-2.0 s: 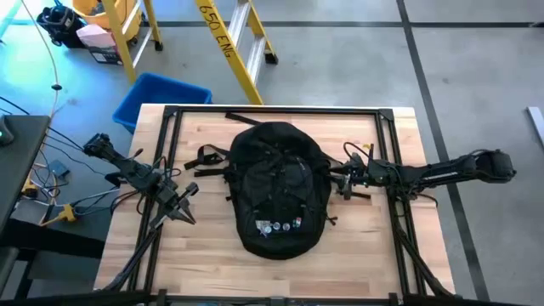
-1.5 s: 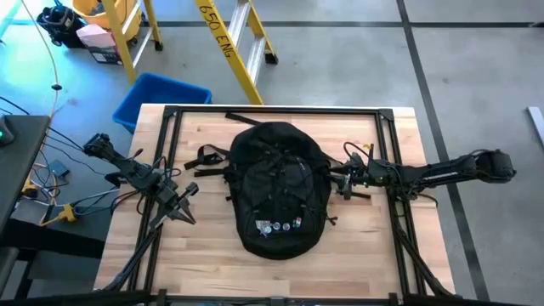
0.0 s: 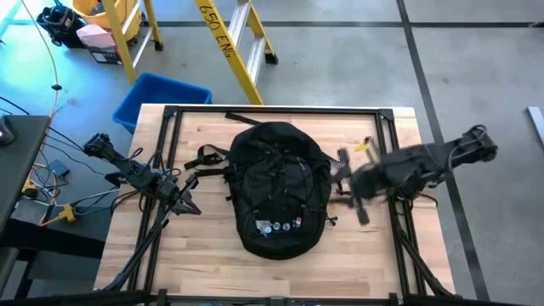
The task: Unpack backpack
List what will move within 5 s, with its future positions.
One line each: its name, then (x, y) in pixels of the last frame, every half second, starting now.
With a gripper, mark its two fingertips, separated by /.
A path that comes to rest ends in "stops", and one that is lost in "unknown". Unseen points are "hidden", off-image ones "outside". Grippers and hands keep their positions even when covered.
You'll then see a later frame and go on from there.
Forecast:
black backpack: (279, 189) (279, 189) (279, 189) (279, 189) (279, 188) (275, 187) (269, 169) (267, 165) (268, 168) stops
robot's left gripper: (201, 214)/(201, 214) (197, 210)/(197, 211) (195, 209)/(195, 209) (195, 209)/(195, 209) (195, 209)/(195, 209) (199, 201)/(199, 201) (178, 177)/(178, 177) (226, 200)/(224, 206) (258, 201)/(257, 217) (258, 199)/(258, 204) (251, 199)/(251, 199)
robot's right gripper: (318, 205)/(314, 194) (304, 270)/(297, 257) (289, 269)/(285, 257) (284, 266)/(282, 256) (288, 258)/(286, 248) (275, 251)/(275, 251) (249, 198)/(249, 198) (254, 197)/(254, 197) (255, 205)/(255, 205) (256, 207)/(256, 207) (261, 218)/(260, 206)

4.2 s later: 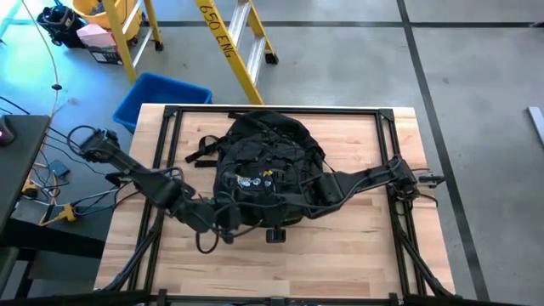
black backpack: (268, 168) (265, 168) (257, 172) (241, 182) (229, 187) (226, 189) (231, 192) stops
robot's left gripper: (259, 198)/(259, 211) (257, 201)/(257, 202) (243, 200)/(243, 200) (211, 215)/(211, 215) (191, 211)/(191, 211) (190, 222)/(190, 222) (197, 239)/(197, 239) (198, 239)/(198, 239) (198, 240)/(198, 240) (200, 246)/(200, 246) (200, 247)/(200, 247)
robot's right gripper: (256, 207)/(256, 207) (256, 207)/(256, 207) (278, 220)/(277, 205) (311, 217)/(313, 206) (294, 231)/(295, 221) (282, 243)/(282, 233) (285, 235)/(285, 224) (286, 247)/(284, 236) (279, 224)/(281, 213) (276, 206)/(278, 197) (277, 194)/(278, 187)

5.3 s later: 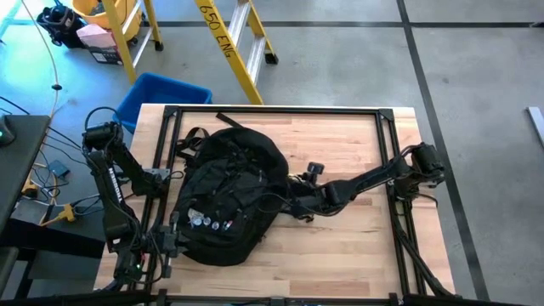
black backpack: (232, 196) (231, 196) (236, 193) (241, 190) (247, 186) (253, 182) (268, 181) (295, 173) stops
robot's left gripper: (200, 246)/(200, 246) (200, 244)/(200, 244) (199, 240)/(199, 240) (218, 235)/(218, 235) (245, 229)/(245, 229) (247, 230)/(247, 230) (231, 239)/(230, 245) (226, 220)/(226, 225) (240, 179)/(243, 186) (249, 158)/(252, 165) (261, 192)/(261, 196)
robot's right gripper: (296, 182)/(298, 176) (290, 208)/(291, 201) (273, 209)/(274, 202) (293, 205)/(295, 198) (263, 238)/(263, 227) (247, 228)/(247, 219) (286, 215)/(286, 215) (309, 217)/(309, 217) (305, 222)/(305, 222) (301, 224)/(301, 224) (299, 227)/(299, 227)

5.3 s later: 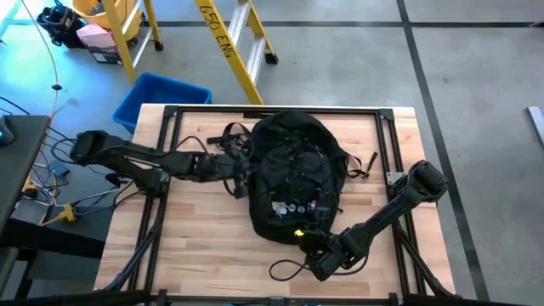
black backpack: (298, 176) (298, 176) (297, 176) (296, 175) (294, 173) (294, 173) (294, 173) (289, 174) (284, 173) stops
robot's left gripper: (256, 168)/(257, 170) (239, 168)/(240, 171) (242, 160)/(244, 166) (241, 174)/(241, 174) (240, 183)/(240, 183) (240, 170)/(243, 178) (244, 172)/(244, 174) (248, 202)/(248, 202) (252, 235)/(252, 235) (264, 251)/(264, 251) (269, 253)/(269, 253)
robot's right gripper: (299, 226)/(299, 226) (299, 226)/(299, 226) (299, 227)/(299, 227) (298, 225)/(298, 225) (296, 222)/(296, 222) (296, 222)/(296, 222) (296, 222)/(296, 222) (294, 218)/(294, 218) (294, 206)/(294, 206) (303, 210)/(304, 206) (311, 228)/(312, 220)

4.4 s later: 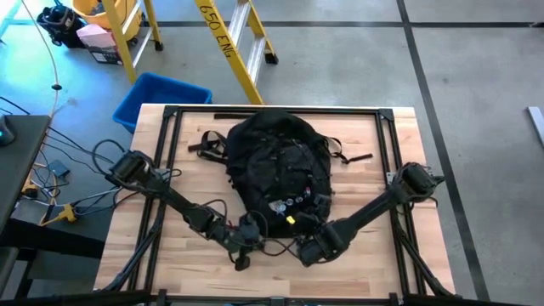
black backpack: (280, 172) (280, 173) (281, 173) (281, 174) (281, 177) (281, 180) (282, 184) (281, 185) (279, 183) (276, 182) (266, 178)
robot's left gripper: (262, 250)/(262, 250) (267, 254)/(267, 254) (282, 241)/(282, 241) (276, 250)/(276, 250) (269, 258)/(269, 258) (268, 258)/(268, 258) (253, 247)/(252, 250) (275, 226)/(271, 236) (279, 223)/(276, 230) (266, 214)/(266, 215) (247, 196)/(247, 197)
robot's right gripper: (302, 208)/(302, 207) (307, 233)/(308, 224) (325, 212)/(330, 204) (300, 245)/(306, 230) (272, 256)/(270, 244) (267, 247)/(266, 245) (274, 251)/(274, 251) (274, 251)/(274, 251) (274, 250)/(274, 250) (280, 246)/(280, 246) (313, 221)/(313, 221)

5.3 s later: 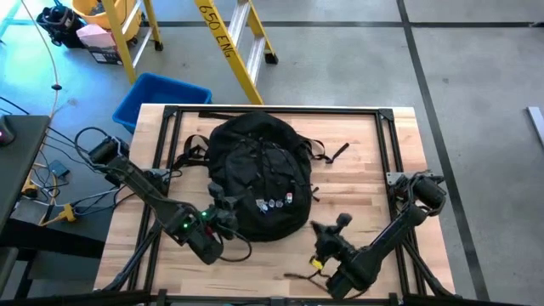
robot's left gripper: (245, 198)/(245, 198) (252, 199)/(252, 200) (253, 203)/(253, 204) (254, 203)/(254, 204) (254, 203)/(254, 204) (254, 203)/(254, 204) (254, 203)/(254, 204) (254, 204)/(254, 204) (254, 204)/(254, 204) (247, 203)/(247, 203) (240, 198)/(240, 198)
robot's right gripper: (311, 222)/(311, 222) (272, 239)/(273, 235) (268, 234)/(275, 221) (269, 226)/(271, 222) (272, 228)/(272, 228) (273, 232)/(273, 232) (272, 240)/(275, 231) (265, 240)/(273, 226) (267, 229)/(268, 228) (287, 230)/(287, 230) (306, 224)/(306, 224)

